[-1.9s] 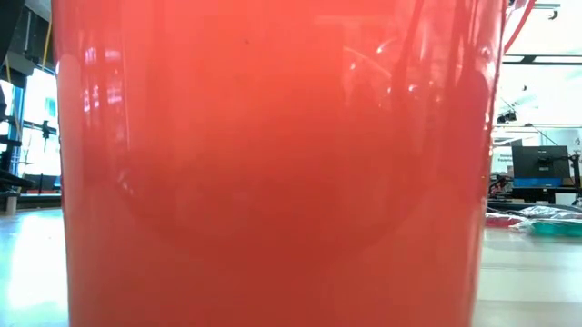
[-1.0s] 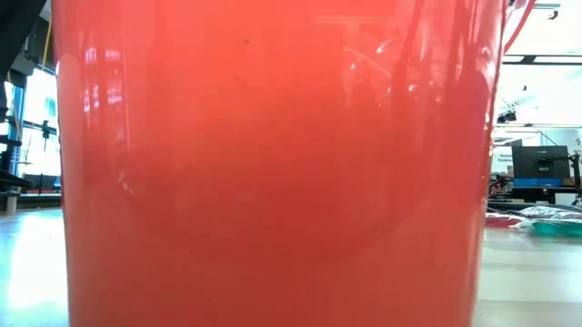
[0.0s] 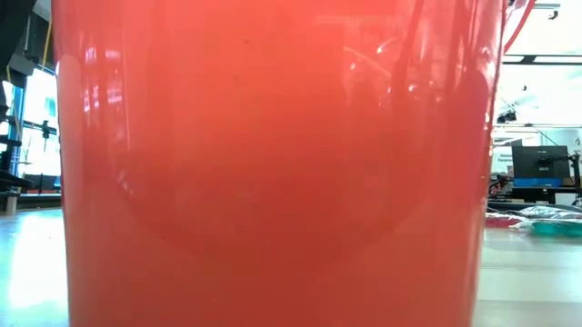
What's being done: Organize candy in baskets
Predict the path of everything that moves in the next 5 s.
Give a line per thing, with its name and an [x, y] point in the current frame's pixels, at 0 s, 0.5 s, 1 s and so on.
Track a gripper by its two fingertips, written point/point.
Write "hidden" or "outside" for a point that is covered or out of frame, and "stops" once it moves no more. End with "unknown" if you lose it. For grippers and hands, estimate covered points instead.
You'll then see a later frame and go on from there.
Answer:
right gripper: outside [557, 22]/[565, 42] [552, 12]/[573, 21] [551, 10]/[579, 8] [540, 22]/[557, 27] [525, 35]/[528, 51] outside outside outside outside outside

